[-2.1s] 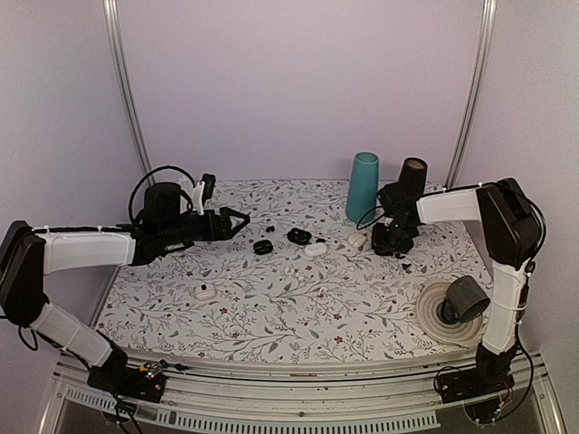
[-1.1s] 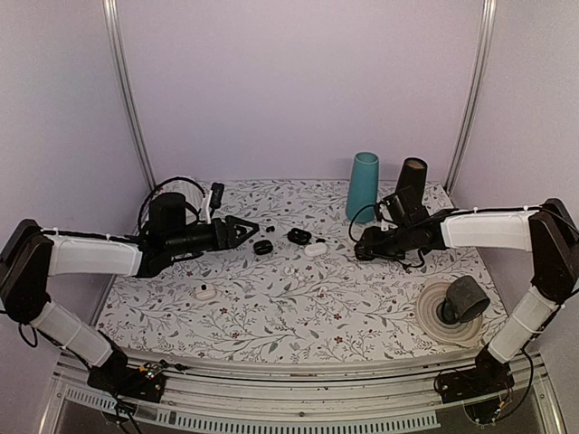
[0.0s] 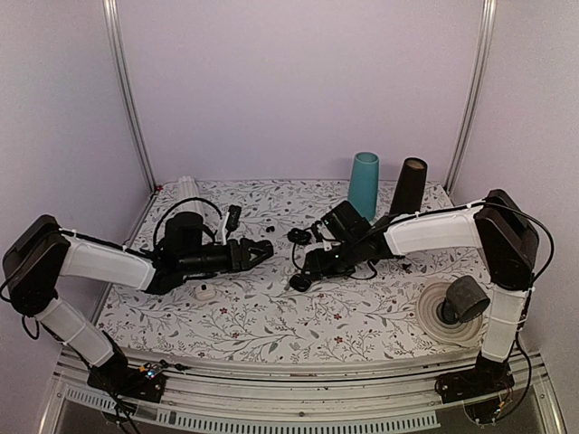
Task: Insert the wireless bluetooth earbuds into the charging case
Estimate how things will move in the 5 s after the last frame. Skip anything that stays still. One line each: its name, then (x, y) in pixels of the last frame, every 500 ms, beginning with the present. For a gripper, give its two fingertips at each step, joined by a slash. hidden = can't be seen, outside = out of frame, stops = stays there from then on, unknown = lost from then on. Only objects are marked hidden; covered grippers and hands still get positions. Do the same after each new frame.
black charging case: (299, 282) (299, 282) (299, 282) (303, 273) (292, 265) (286, 260) (286, 257) (289, 250) (285, 235) stops
robot's left gripper: (263, 255)/(272, 252) (258, 253)/(267, 251) (252, 250)/(263, 248) (255, 252)/(264, 250) (271, 257)/(278, 253) (279, 263)/(285, 258) (284, 262)/(287, 258) (288, 257)/(288, 255) (278, 232)/(278, 234) stops
robot's right gripper: (303, 274)/(322, 272) (294, 284)/(316, 273) (296, 287)/(310, 277) (303, 282)/(314, 273) (290, 273)/(302, 262) (286, 269)/(298, 257) (286, 268)/(298, 255) (281, 270)/(305, 247) (295, 247)/(317, 230) (290, 233)/(298, 224) (287, 235)/(290, 232)

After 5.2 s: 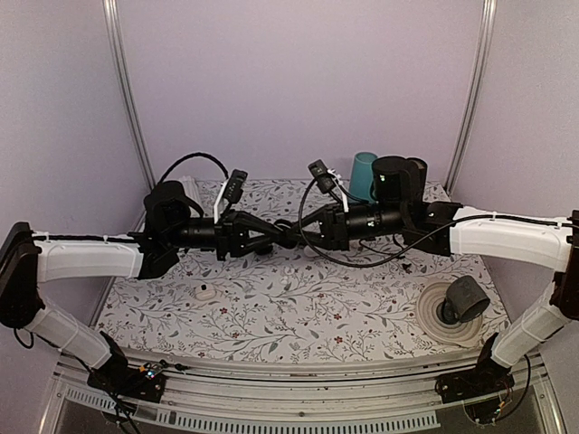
black charging case: (286, 233) (288, 226) (291, 209) (291, 210) (292, 211) (293, 213) (291, 212) (296, 212) (294, 203) (297, 202) (302, 204)
robot's left gripper: (279, 232)/(279, 236) (267, 209)/(282, 228) (273, 221)/(293, 245) (273, 211)/(290, 229) (279, 214)/(289, 227) (283, 212)/(289, 221) (284, 210)/(291, 217) (288, 211)/(293, 217) (288, 205)/(295, 212) (299, 210)/(299, 214) (299, 211)/(297, 215)
robot's right gripper: (288, 234)/(290, 232) (291, 224)/(295, 224) (295, 206)/(299, 210) (295, 206)/(299, 212) (295, 206)/(298, 212) (294, 212)/(298, 217) (293, 209)/(296, 215) (293, 208)/(306, 224) (322, 183)/(339, 190) (312, 203)/(323, 192) (325, 186)/(335, 182)

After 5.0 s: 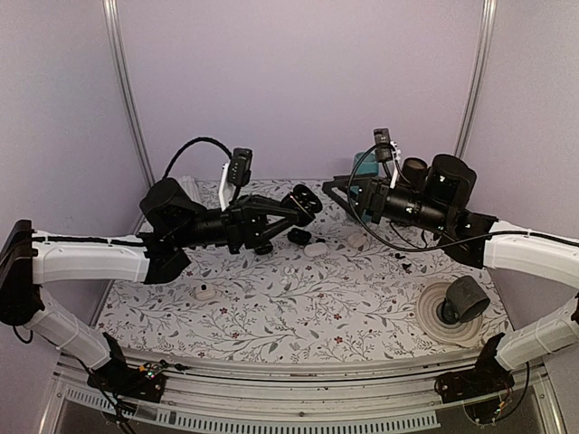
black charging case: (302, 204) (300, 205) (298, 205) (296, 204) (302, 216) (306, 227) stops
robot's left gripper: (299, 212)/(298, 216) (292, 206)/(290, 209) (296, 210)/(294, 213) (296, 210)/(293, 218) (295, 226)/(294, 243) (299, 231)/(297, 248) (302, 234)/(301, 246) stops
robot's right gripper: (324, 187)/(334, 182) (333, 190)/(337, 185) (307, 200)/(308, 197) (306, 201)/(306, 200) (312, 205)/(313, 204) (315, 220)/(316, 217) (313, 222)/(315, 220) (313, 222)/(315, 219) (312, 223)/(313, 221) (311, 220)/(312, 218) (309, 218)/(317, 208)

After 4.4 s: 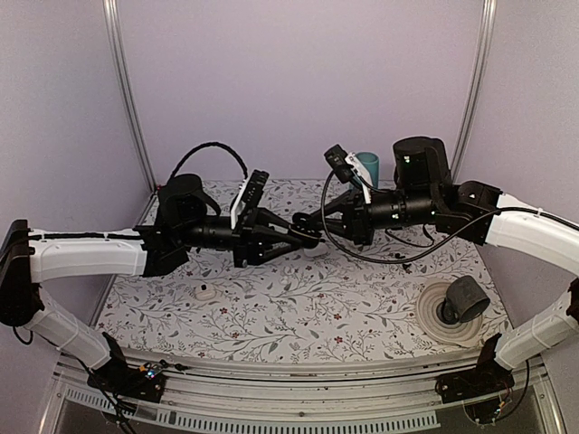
black charging case: (305, 230) (306, 231) (295, 233) (285, 225) (282, 222) (281, 222) (282, 222) stops
black earbud: (406, 267) (406, 267) (406, 267) (406, 267) (406, 267) (406, 267) (398, 269) (382, 274) (378, 274) stops
robot's left gripper: (302, 235)/(300, 245) (301, 237)/(300, 244) (289, 239)/(291, 244) (279, 231)/(281, 236) (277, 229)/(279, 233) (276, 229)/(278, 233) (277, 230)/(279, 234) stops
robot's right gripper: (311, 221)/(312, 219) (309, 219)/(315, 211) (339, 204)/(360, 201) (378, 235)/(399, 243) (387, 249)/(405, 255) (391, 254)/(406, 258) (395, 261)/(407, 264) (377, 269)/(389, 271) (371, 274)/(384, 277) (369, 269)/(383, 272) (379, 269)/(387, 271)

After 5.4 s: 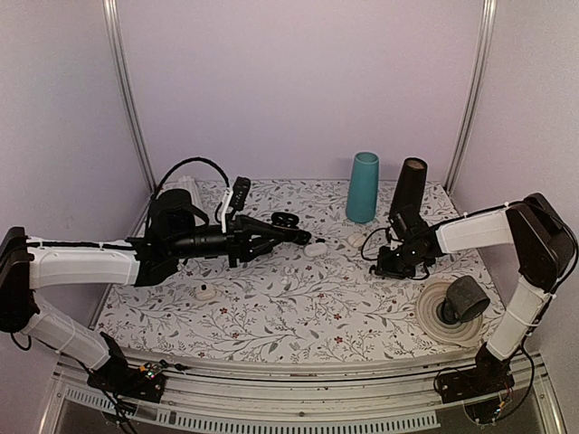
black charging case: (285, 225) (285, 225) (285, 225) (285, 225) (285, 225) (284, 224) (289, 228) (302, 234) (318, 226) (318, 222) (319, 219)
robot's left gripper: (280, 232)/(282, 237) (280, 232)/(282, 236) (280, 232)/(282, 236) (280, 232)/(282, 236) (280, 232)/(282, 236) (280, 231)/(282, 235) (283, 233)/(286, 236) (300, 241)/(302, 244) (315, 233)/(317, 235) (316, 228)/(318, 231) (317, 228)/(318, 230)
robot's right gripper: (376, 271)/(383, 272) (372, 264)/(381, 266) (371, 264)/(378, 265) (368, 266)/(374, 267) (365, 265)/(372, 266) (367, 266)/(370, 266) (368, 248)/(372, 249) (351, 207)/(354, 207) (334, 201)/(337, 201) stops

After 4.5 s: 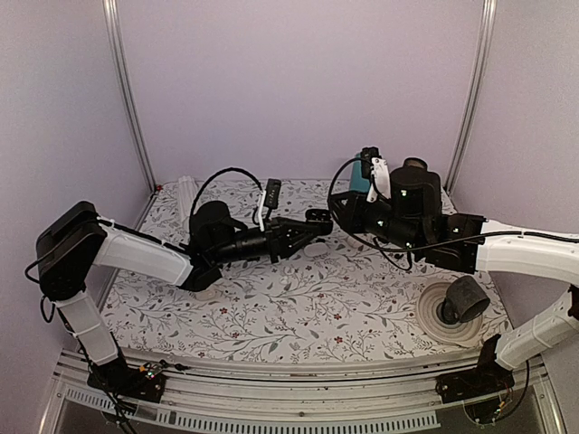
black charging case: (318, 222) (319, 219) (319, 218) (318, 216) (317, 214) (316, 212) (314, 208) (312, 206) (310, 208) stops
robot's left gripper: (316, 228)/(318, 231) (317, 228)/(318, 230) (317, 224)/(319, 226) (316, 221)/(317, 223) (315, 220)/(317, 222) (313, 218)/(315, 220) (312, 215)/(314, 218) (308, 211)/(311, 215) (304, 214)/(306, 218) stops
robot's right gripper: (330, 199)/(334, 199) (330, 202)/(333, 202) (329, 201)/(332, 201) (328, 201)/(332, 202) (327, 201)/(331, 202) (326, 204)/(331, 204) (318, 205)/(329, 205) (323, 196)/(334, 199) (339, 187)/(346, 189) (331, 204)/(336, 203) (323, 210)/(328, 208)

